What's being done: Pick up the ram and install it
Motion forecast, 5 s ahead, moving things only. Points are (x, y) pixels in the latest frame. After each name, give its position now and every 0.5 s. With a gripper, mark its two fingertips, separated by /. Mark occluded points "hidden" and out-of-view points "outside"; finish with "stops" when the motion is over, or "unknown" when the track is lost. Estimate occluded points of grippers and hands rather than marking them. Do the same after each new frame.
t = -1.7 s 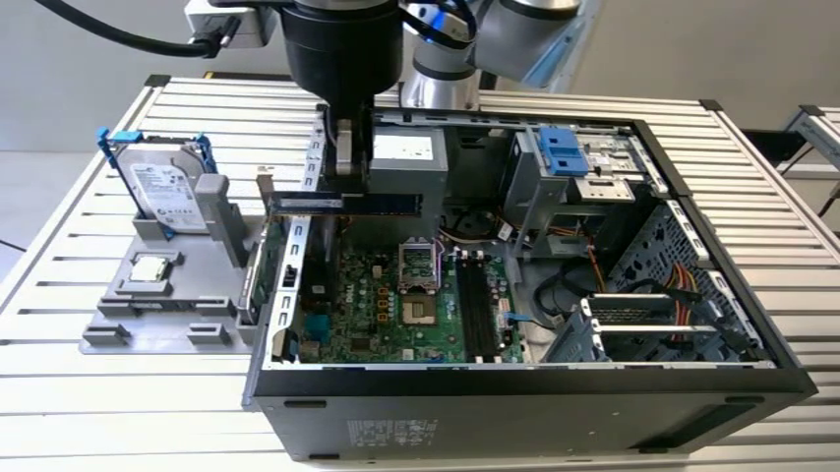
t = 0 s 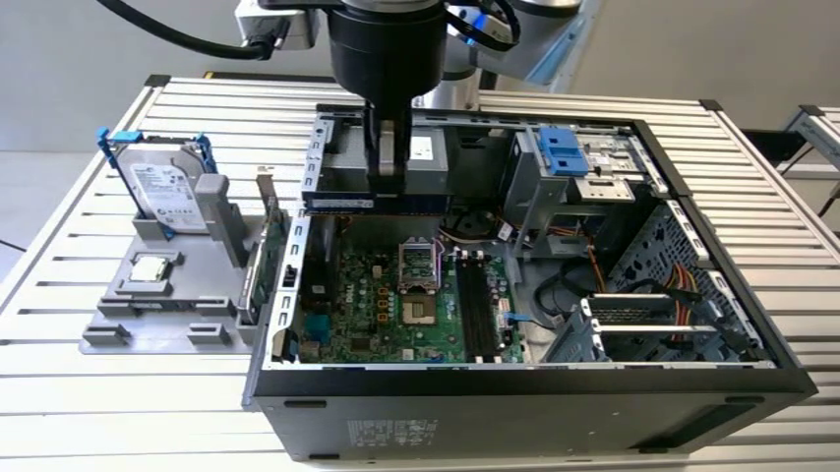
RAM stick: (377, 205) (385, 205) (392, 205) (400, 205) (408, 205) (416, 205) (424, 205) (431, 205) (440, 205) (448, 205) (457, 205)
gripper: (388, 205)/(388, 205) (396, 205)/(396, 205) (404, 206)/(404, 206) (412, 206)/(412, 206) (420, 206)/(420, 206) (428, 206)/(428, 206) (435, 206)/(435, 206) (443, 206)/(443, 206) (450, 206)/(450, 206) (457, 206)/(457, 206) (463, 206)/(463, 206)

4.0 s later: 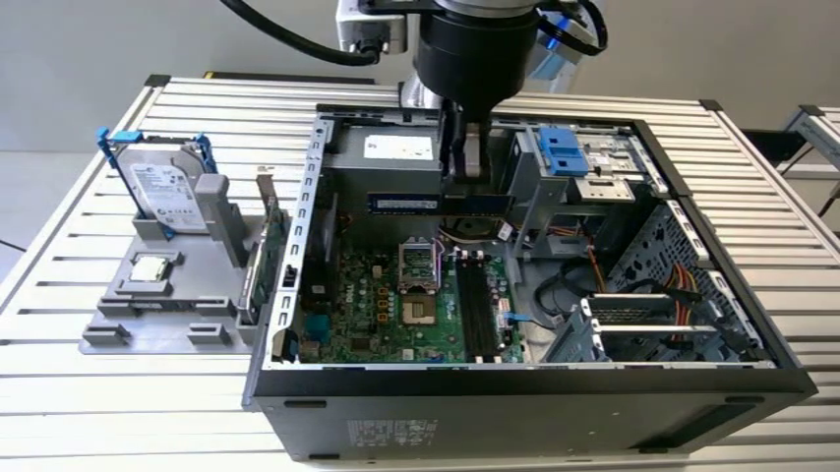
RAM stick: (440, 205) (448, 205) (457, 205) (465, 205) (472, 205) stops
gripper: (450, 206)/(450, 206) (457, 206)/(457, 206) (463, 206)/(463, 206) (476, 207)/(476, 207) (482, 207)/(482, 207) stops

